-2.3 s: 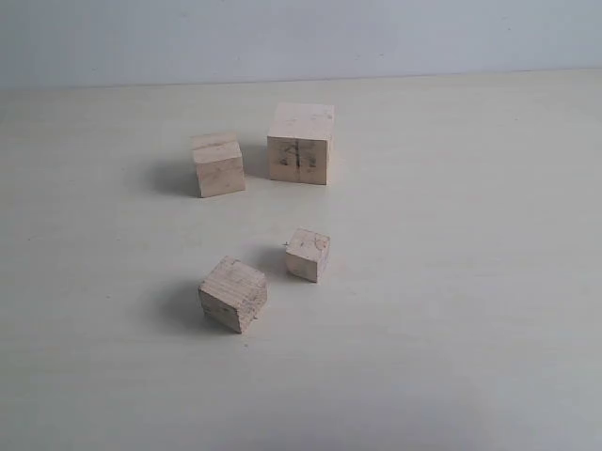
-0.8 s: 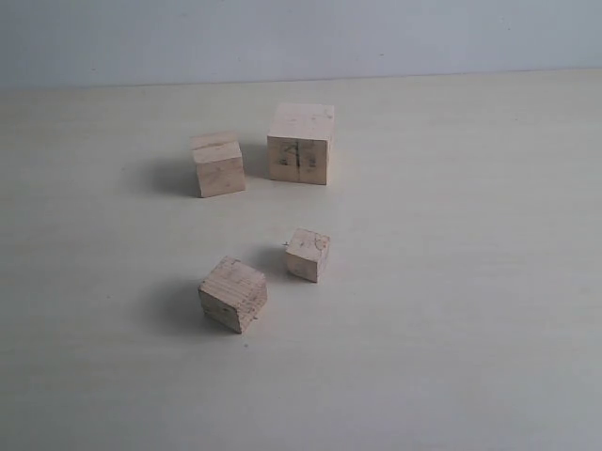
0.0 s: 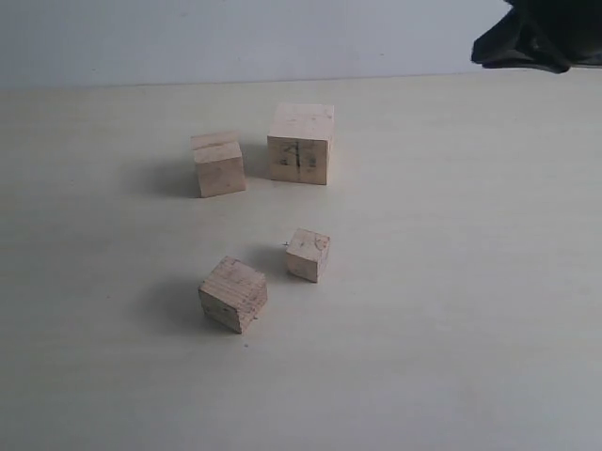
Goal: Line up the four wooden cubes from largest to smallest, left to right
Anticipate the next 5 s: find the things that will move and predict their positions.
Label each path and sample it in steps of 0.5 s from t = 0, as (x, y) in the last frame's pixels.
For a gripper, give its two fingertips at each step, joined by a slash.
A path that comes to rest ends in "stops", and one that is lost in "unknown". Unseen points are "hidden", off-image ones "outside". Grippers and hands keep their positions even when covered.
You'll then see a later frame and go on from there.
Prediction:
largest wooden cube: (301, 143) (301, 143) (301, 143) (299, 143) (294, 143) (287, 144) (272, 147) (275, 153) (283, 160) (297, 169) (311, 178)
robot's right gripper: (471, 50)/(480, 55) (277, 52)/(342, 75) (278, 61)/(337, 79) (279, 90)/(338, 109) (269, 111)/(326, 134) (258, 96)/(316, 117) (240, 125)/(300, 138) (248, 136)/(306, 145) (284, 141)/(305, 141) (316, 152)/(317, 152) (398, 159)/(398, 159)

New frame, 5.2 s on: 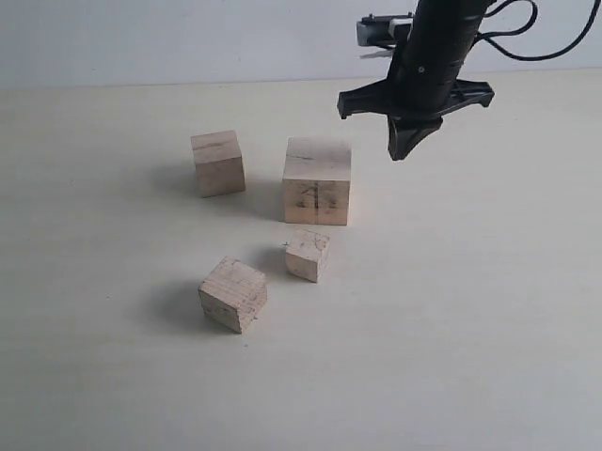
largest wooden cube: (317, 181) (295, 188) (225, 221) (170, 254) (170, 254) (170, 254) (168, 251) (164, 239) (155, 229) (153, 226) (152, 225)
robot's right gripper: (394, 155)/(394, 155) (338, 167)/(339, 167) (257, 197)/(257, 197) (224, 210)/(225, 210) (228, 156)/(229, 156) (228, 255)/(228, 255) (213, 273)/(213, 273) (204, 232)/(204, 232) (205, 238)/(205, 238) (206, 217)/(206, 217) (204, 209)/(204, 209)

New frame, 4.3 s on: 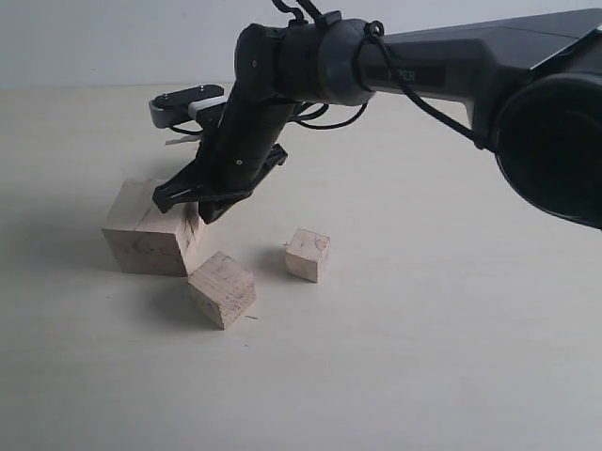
second-largest wooden cube: hidden hidden (218, 163) (218, 163) (218, 163) (218, 163) (231, 167) (249, 170) (277, 181) (268, 210) (260, 206)
smallest wooden cube: (308, 255) (308, 255) (308, 255) (308, 255) (308, 255) (308, 255) (308, 255) (308, 255) (308, 255) (311, 253) (333, 246)
robot's right gripper: (205, 217)/(205, 217) (202, 207)/(203, 207) (245, 116)/(245, 115) (188, 97)/(251, 91) (184, 133)/(243, 130) (181, 143)/(238, 141) (188, 157)/(240, 154) (234, 181)/(280, 164) (288, 178)/(316, 155) (257, 227)/(263, 190) (250, 225)/(248, 184)

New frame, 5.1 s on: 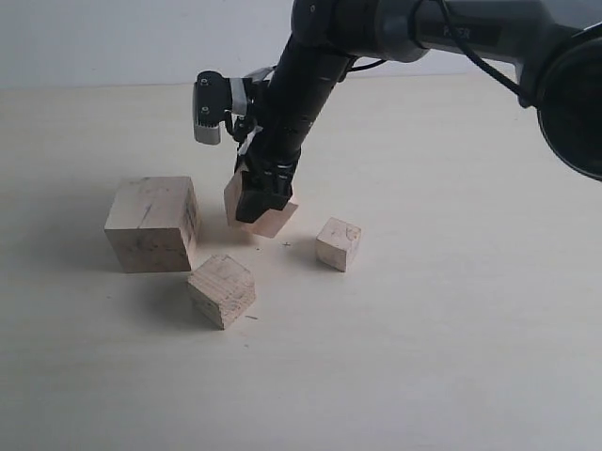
second-largest wooden cube: (260, 204) (259, 221) (239, 220) (239, 220) (232, 221) (221, 222) stops
robot's right gripper: (243, 220)/(242, 179) (239, 223)/(242, 180) (241, 211)/(249, 168) (274, 195)/(279, 177) (268, 225)/(273, 209) (251, 224)/(257, 209) (248, 217)/(254, 202) (282, 202)/(286, 192) (284, 231)/(284, 231) (200, 289)/(248, 250) (208, 309)/(261, 263)

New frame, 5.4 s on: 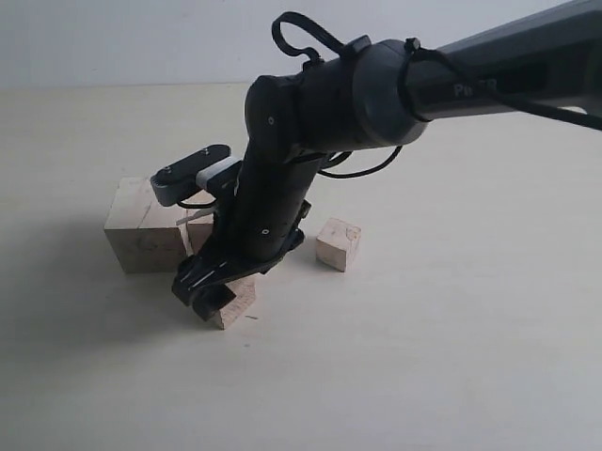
second-smallest grainy wooden cube: (222, 289) (273, 254) (324, 219) (293, 160) (290, 193) (277, 214) (270, 219) (268, 224) stops
robot's right gripper: (198, 314)/(255, 271) (265, 315)/(292, 276) (327, 237)/(343, 204) (298, 177)/(309, 147) (305, 211)/(297, 179) (296, 239)/(290, 208) (279, 232)/(275, 199) (275, 235)/(273, 194) (274, 230)/(276, 190) (302, 207)/(307, 184) (294, 226)/(300, 205)

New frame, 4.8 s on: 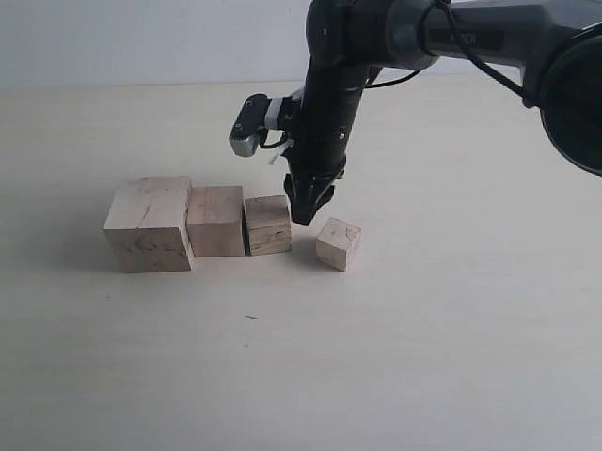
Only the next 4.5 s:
robot's right gripper: (299, 223)/(305, 202) (297, 226)/(303, 205) (309, 165)/(316, 151) (327, 171)/(327, 171) (329, 221)/(347, 202) (325, 245)/(351, 214) (330, 269)/(354, 238) (320, 254)/(348, 224) (305, 239)/(355, 214) (308, 251)/(354, 229)

